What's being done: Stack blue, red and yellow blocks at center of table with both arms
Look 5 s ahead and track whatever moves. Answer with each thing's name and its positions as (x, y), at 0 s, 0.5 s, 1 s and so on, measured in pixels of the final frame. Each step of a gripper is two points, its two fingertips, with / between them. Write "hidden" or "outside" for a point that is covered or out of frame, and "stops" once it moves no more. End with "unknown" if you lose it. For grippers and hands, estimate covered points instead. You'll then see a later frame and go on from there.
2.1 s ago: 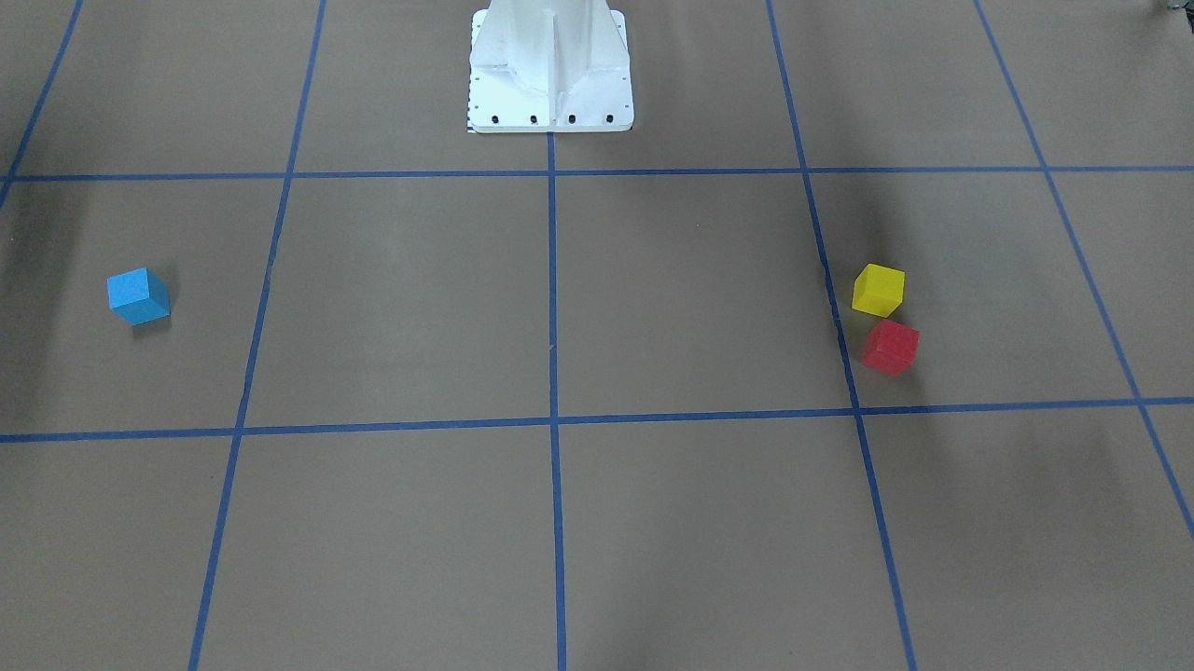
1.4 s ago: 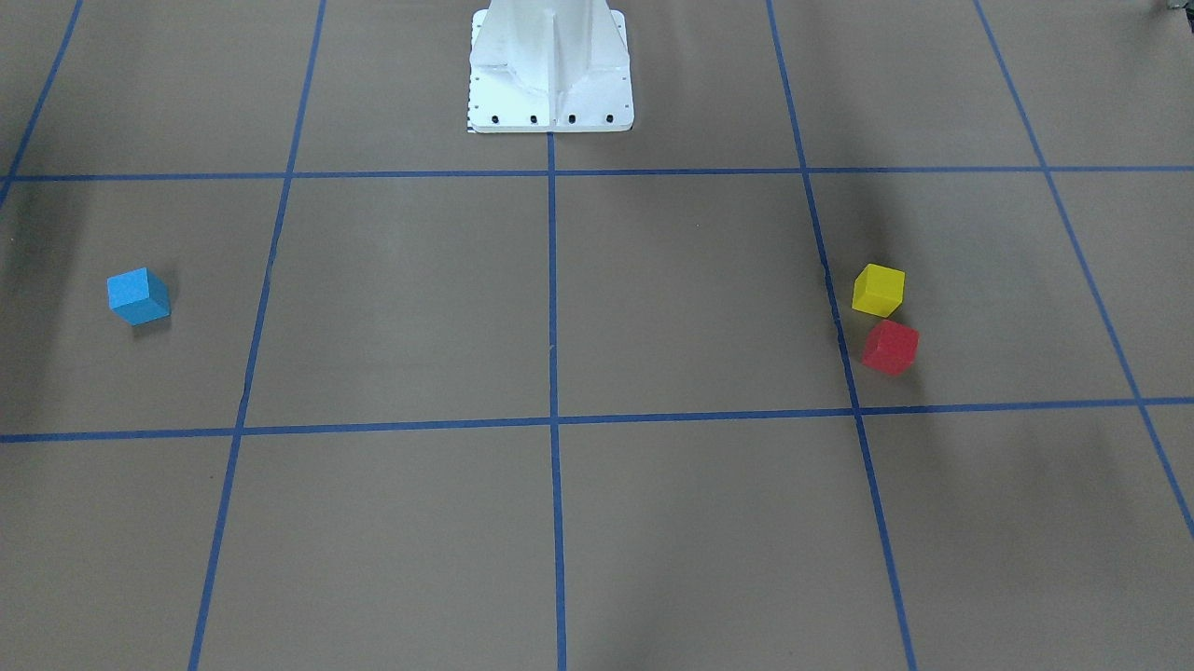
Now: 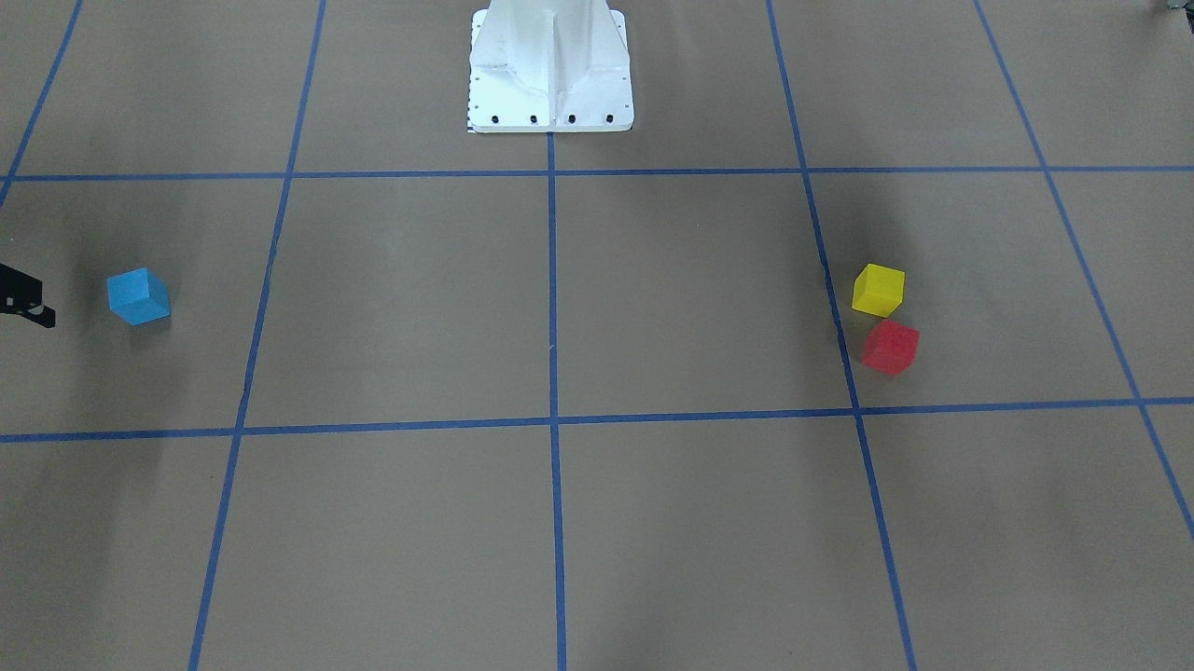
blue block: (138, 296) (138, 296) (138, 296) (138, 296) (176, 320) (217, 345) (277, 366) (428, 371) (547, 371) (560, 358) (560, 357)
robot's right gripper: (51, 324)/outside (135, 305)/(64, 326) (157, 289)/(90, 311) (172, 282)/(107, 304) (153, 295)/(114, 308) (160, 311)/(119, 324) (314, 359)/(268, 372) (500, 375)/(458, 382) (574, 356)/(535, 361) (579, 350)/(541, 354) (588, 348)/(526, 353)

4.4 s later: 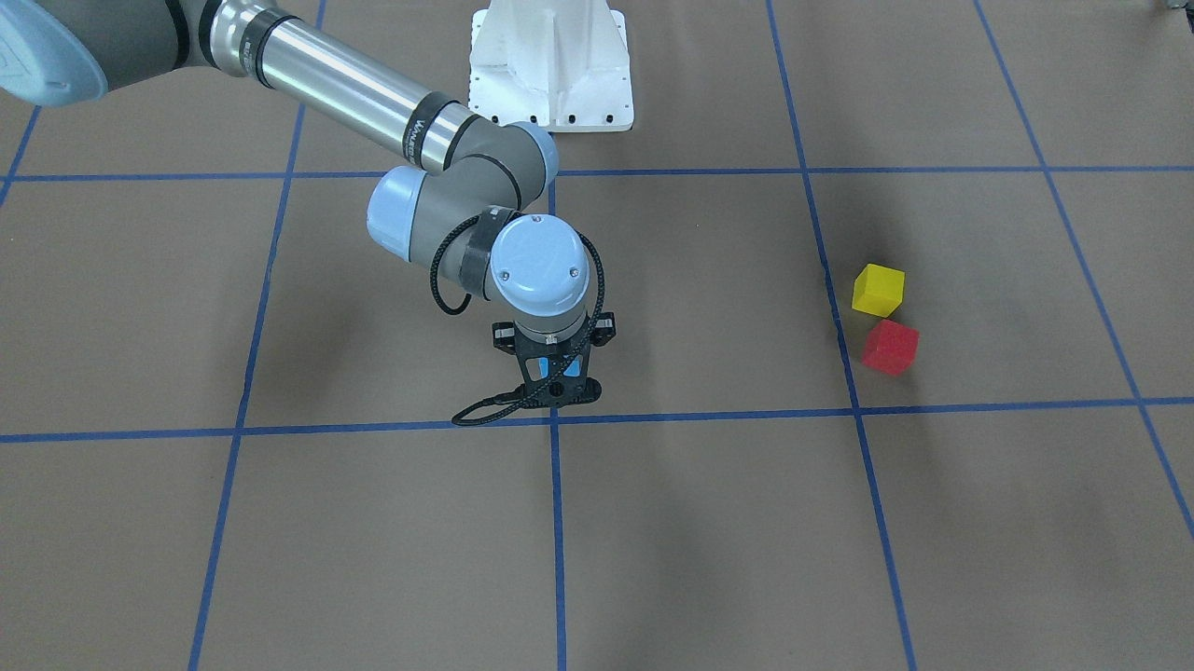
red block: (890, 347) (890, 347) (890, 347) (890, 347) (890, 347) (890, 347) (890, 347) (890, 347) (888, 347) (876, 346) (801, 337)
robot's left gripper: outside outside outside (1120, 357)/(1045, 346) (969, 347)/(900, 328) (927, 349)/(862, 329) (931, 354)/(866, 335) (923, 363)/(862, 346) (909, 365)/(870, 354) (900, 365)/(863, 356) (819, 352)/(777, 345)
robot's right gripper: (580, 350)/(542, 354) (586, 348)/(528, 353) (574, 350)/(503, 357) (437, 395)/(357, 400) (287, 427)/(200, 439) (261, 430)/(175, 442) (267, 427)/(181, 439) (266, 428)/(180, 440) (265, 427)/(179, 439) (264, 427)/(178, 439) (219, 435)/(130, 446)

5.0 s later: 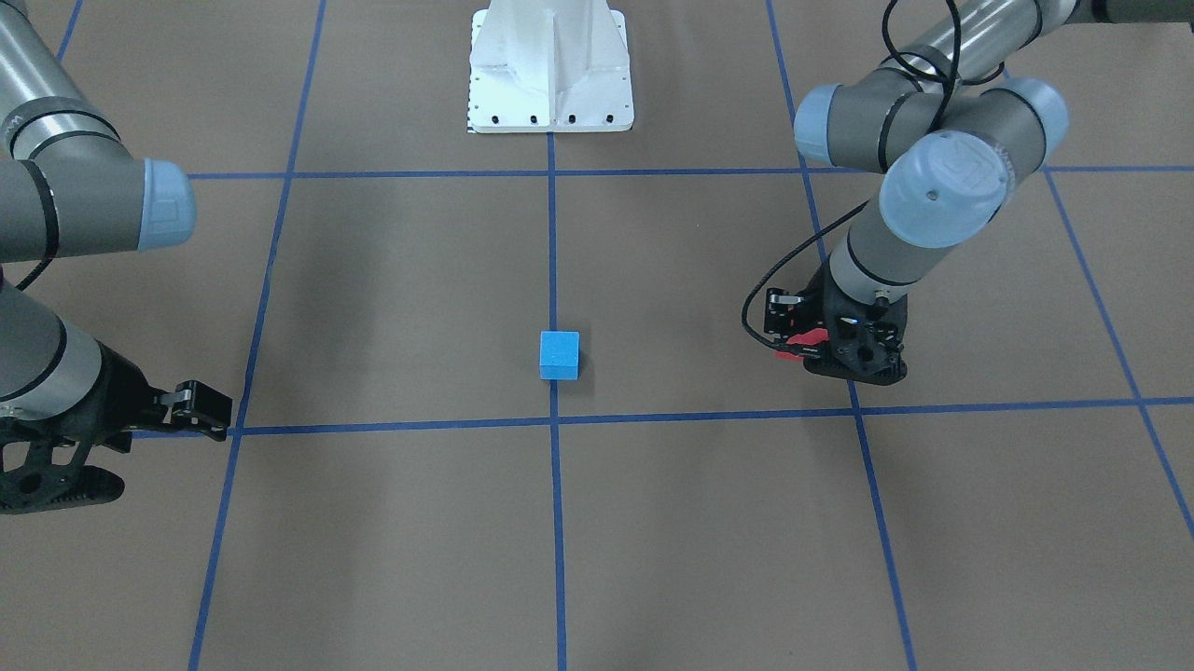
red block: (802, 337) (715, 339) (629, 341) (562, 342) stops
robot's left gripper: (822, 352)/(781, 345) (642, 339)/(600, 337) (582, 348)/(540, 347) (580, 352)/(540, 350) (581, 352)/(541, 350) (594, 354)/(528, 350) (593, 349)/(521, 346) (685, 304)/(609, 299) (863, 290)/(790, 282) (932, 293)/(864, 285) (936, 308)/(870, 302)
robot's right gripper: (221, 435)/(132, 446) (20, 434)/outside outside outside stops

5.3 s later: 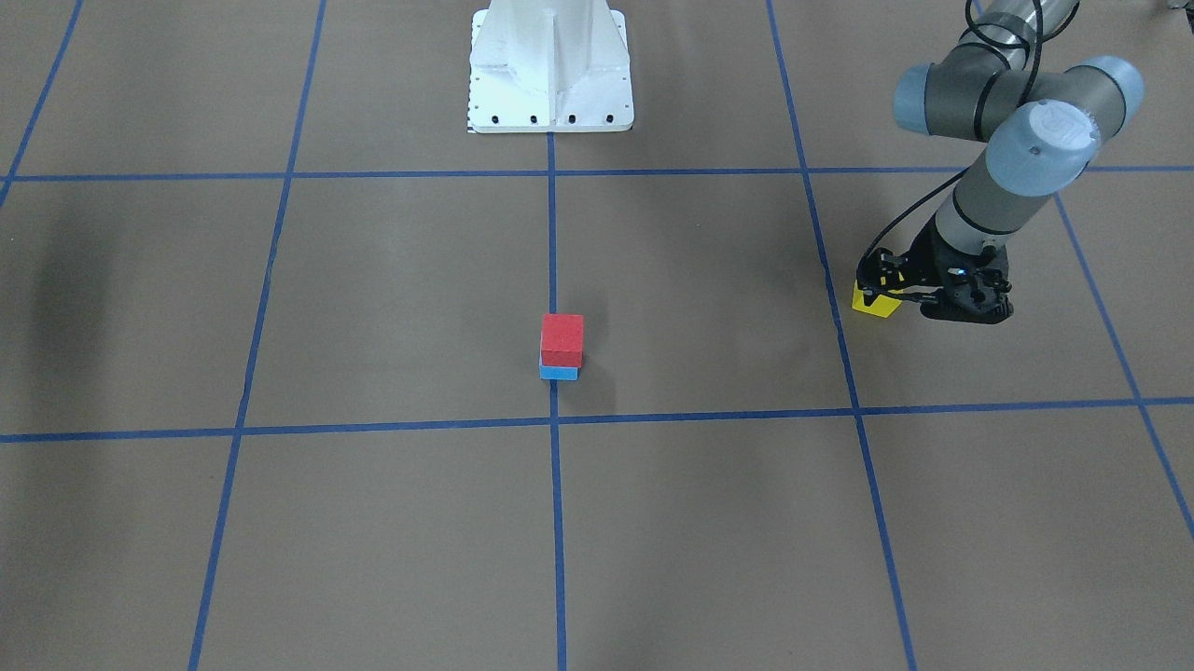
yellow block: (879, 289) (877, 290) (875, 290) (873, 291) (845, 270) (816, 248) (721, 244) (592, 260) (556, 291) (554, 308) (557, 317)
robot's left gripper: (934, 310)/(869, 304) (920, 304)/(857, 297) (914, 298)/(852, 290) (897, 296)/(853, 290) (889, 286)/(852, 280) (853, 252)/(811, 248) (741, 240)/(695, 239) (603, 267)/(557, 269) (576, 302)/(531, 304) (578, 316)/(534, 318) (580, 318)/(536, 320)

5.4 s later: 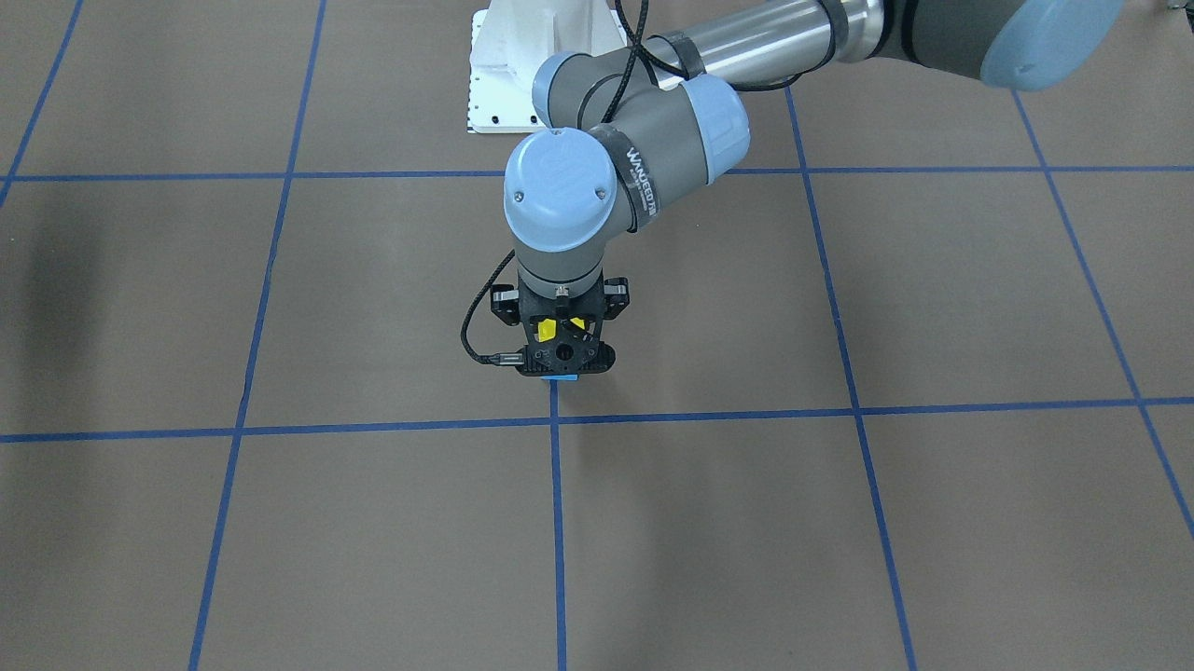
robot's left gripper: (582, 325)/(538, 327) (583, 326)/(539, 328) (583, 325)/(540, 327) (583, 322)/(538, 325) (597, 316)/(523, 321) (670, 251)/(591, 248) (939, 214)/(859, 204) outside outside stops

